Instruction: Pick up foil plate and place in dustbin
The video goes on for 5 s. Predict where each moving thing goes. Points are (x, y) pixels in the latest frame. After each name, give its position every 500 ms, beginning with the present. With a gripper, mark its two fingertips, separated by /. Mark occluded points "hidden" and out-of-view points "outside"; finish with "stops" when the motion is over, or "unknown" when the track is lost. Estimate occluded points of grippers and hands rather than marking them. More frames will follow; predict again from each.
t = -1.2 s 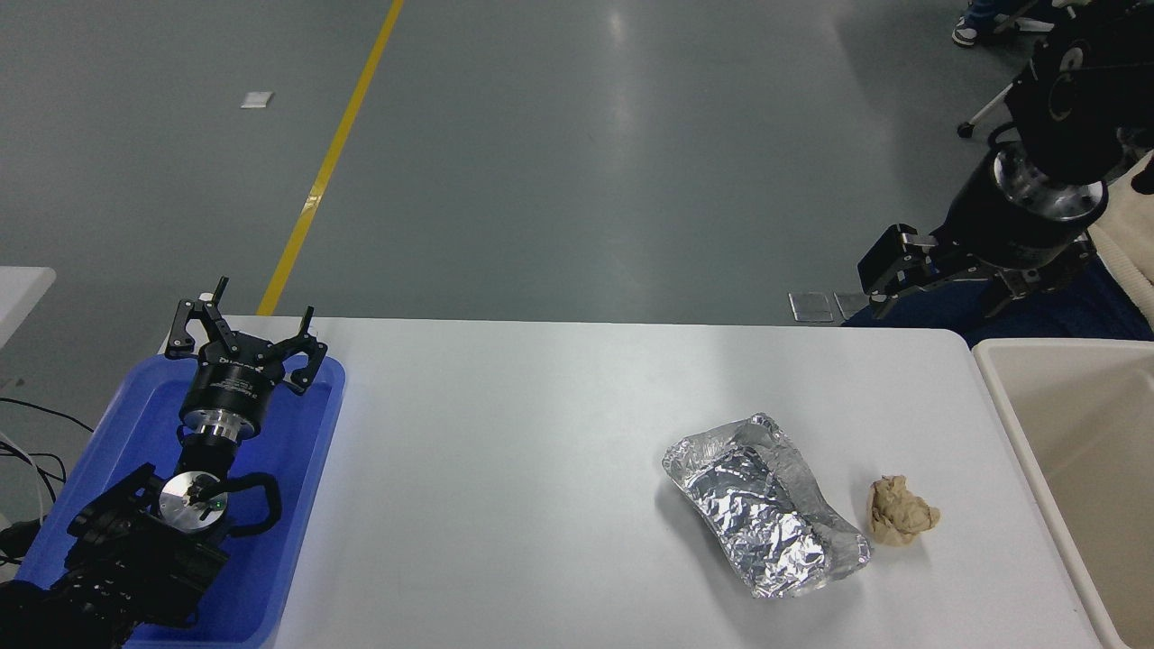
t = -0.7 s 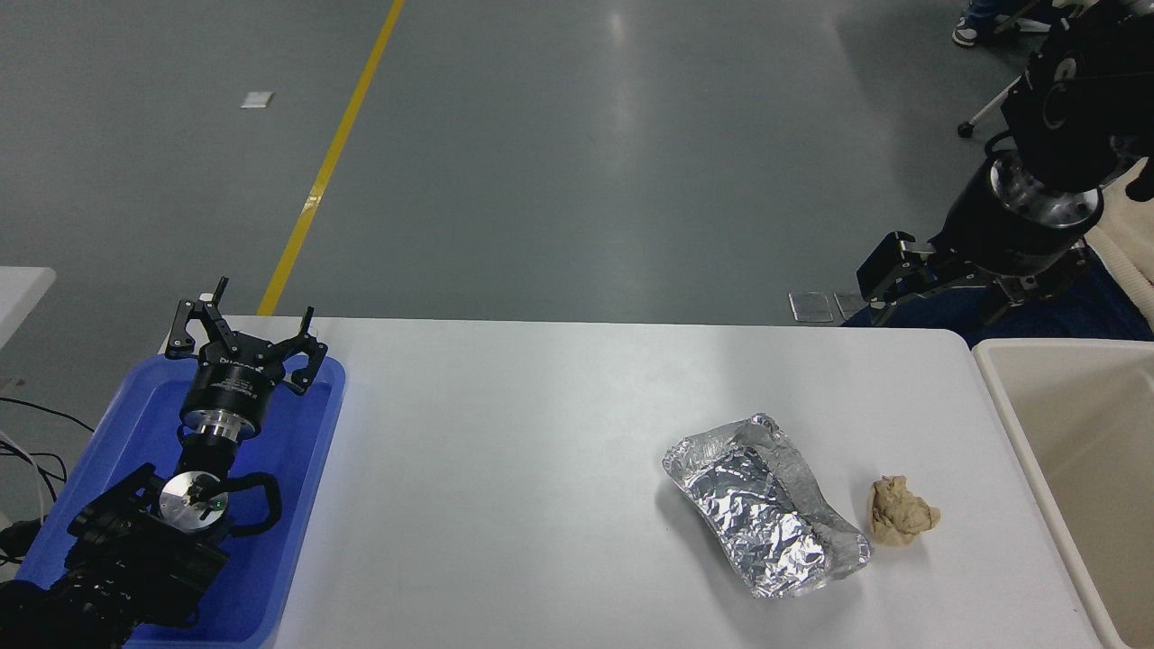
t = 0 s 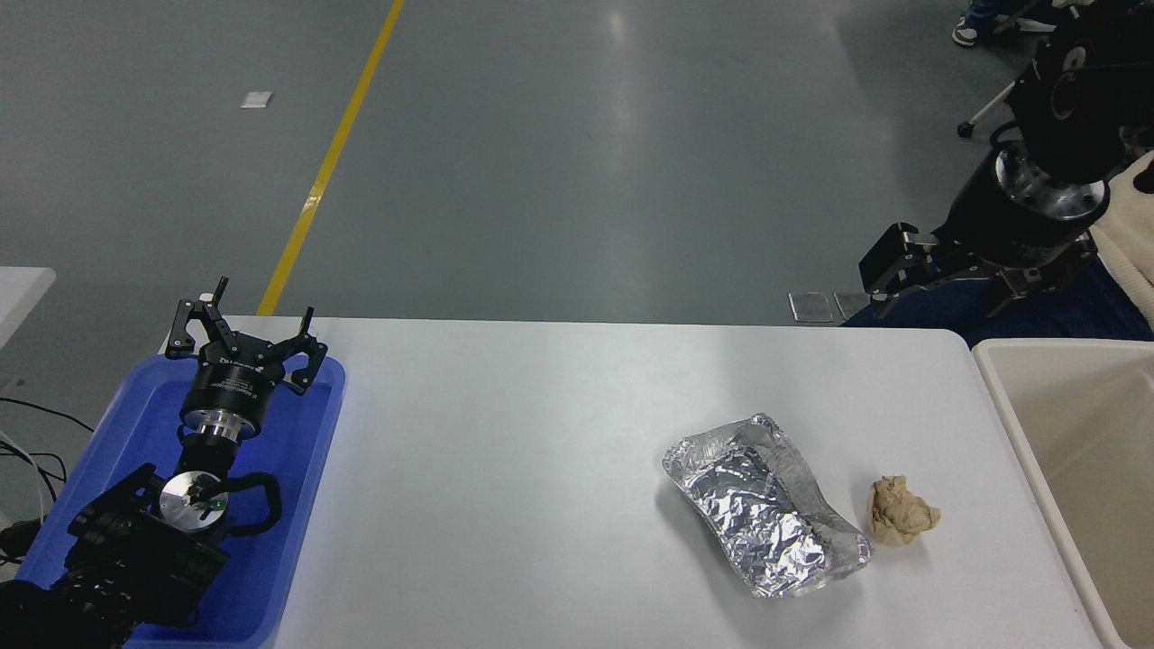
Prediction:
crumpled silver foil plate: (765, 507) (765, 507) (765, 507) (765, 507) (765, 507) (765, 507) (765, 507) (759, 501) (769, 485) (795, 403) (823, 272)
robot's right gripper: (883, 305)/(984, 304) (884, 301)/(985, 301) (873, 340)/(971, 341) (786, 403)/(855, 386) (767, 484)/(823, 453) (774, 497)/(829, 471) (809, 495)/(809, 495) (812, 496)/(812, 496) (823, 503)/(823, 503) (855, 391)/(855, 391) (896, 267)/(896, 267)

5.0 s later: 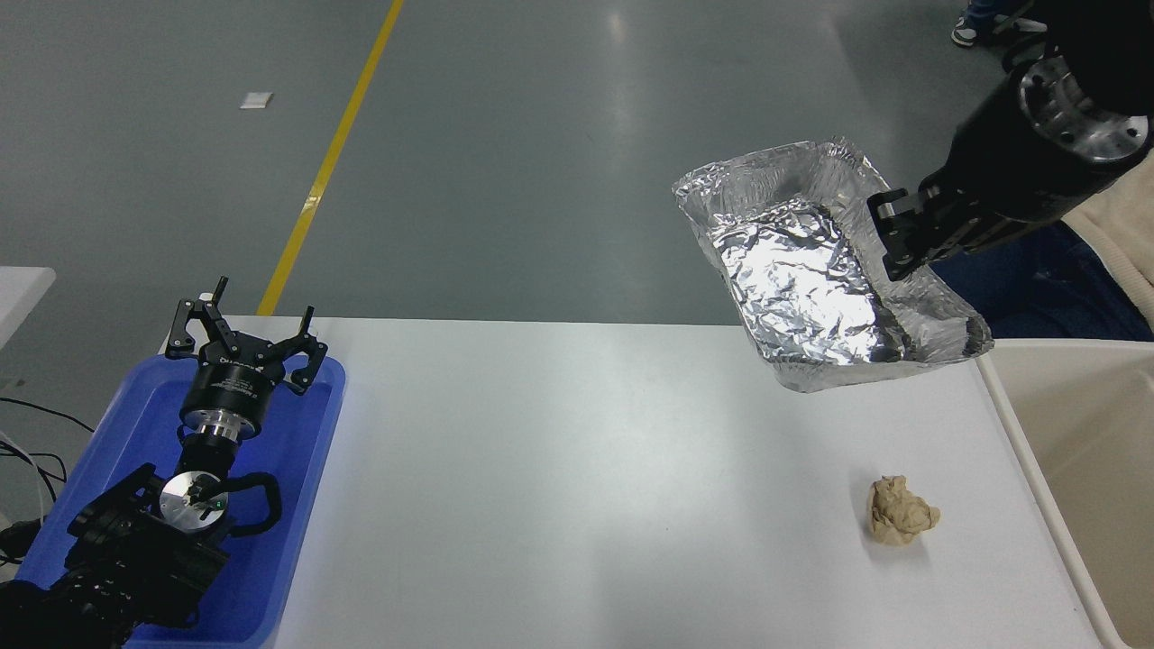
crumpled silver foil plate: (824, 269) (962, 252) (1103, 289) (1148, 362) (1146, 415) (1143, 443) (1141, 447) hidden hidden hidden hidden
robot's right gripper: (896, 266)/(896, 266) (1006, 245)/(1006, 245) outside outside outside outside outside outside outside (1099, 418)/outside (1007, 363)/(1117, 379)

